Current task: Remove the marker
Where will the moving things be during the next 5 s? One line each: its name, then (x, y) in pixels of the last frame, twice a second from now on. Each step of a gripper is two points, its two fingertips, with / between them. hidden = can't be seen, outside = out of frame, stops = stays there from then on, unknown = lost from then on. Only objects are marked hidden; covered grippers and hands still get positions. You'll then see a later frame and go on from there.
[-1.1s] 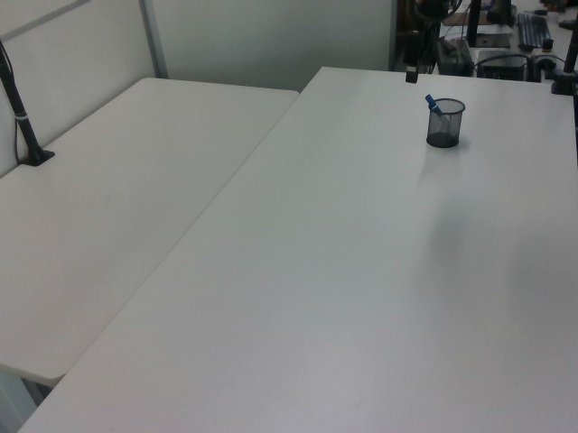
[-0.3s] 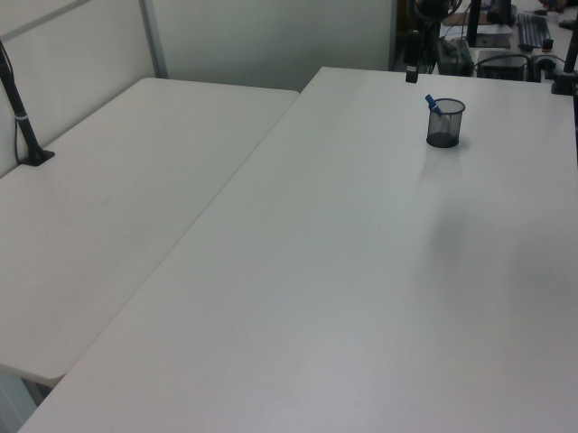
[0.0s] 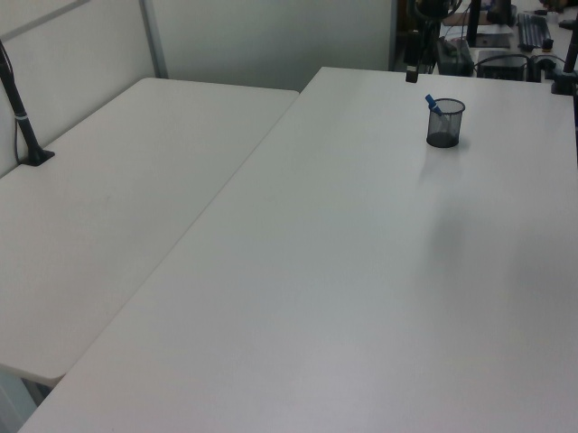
blue and white marker: (442, 116) (442, 116) (442, 116) (442, 116) (442, 116) (441, 116) (444, 101) (450, 69) (444, 113) (433, 171) (424, 195)
gripper: (426, 66)/(412, 83) (438, 51)/(432, 69) (451, 39)/(445, 61) (442, 63)/(434, 84) (438, 81)/(430, 99) (435, 98)/(429, 109) (429, 85)/(426, 89) (445, 29)/(442, 31) (422, 95)/(420, 98) (411, 160)/(409, 163) (398, 186)/(396, 189)

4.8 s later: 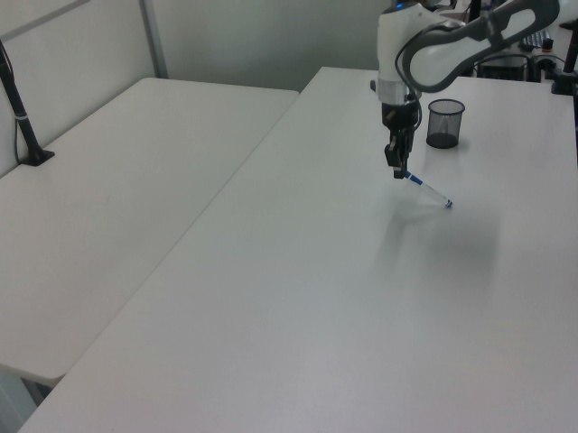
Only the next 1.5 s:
blue and white marker: (427, 189) (420, 201) stops
gripper: (403, 175)/(401, 178) (397, 188)/(392, 194) (395, 144)/(379, 161) (439, 69)/(422, 88)

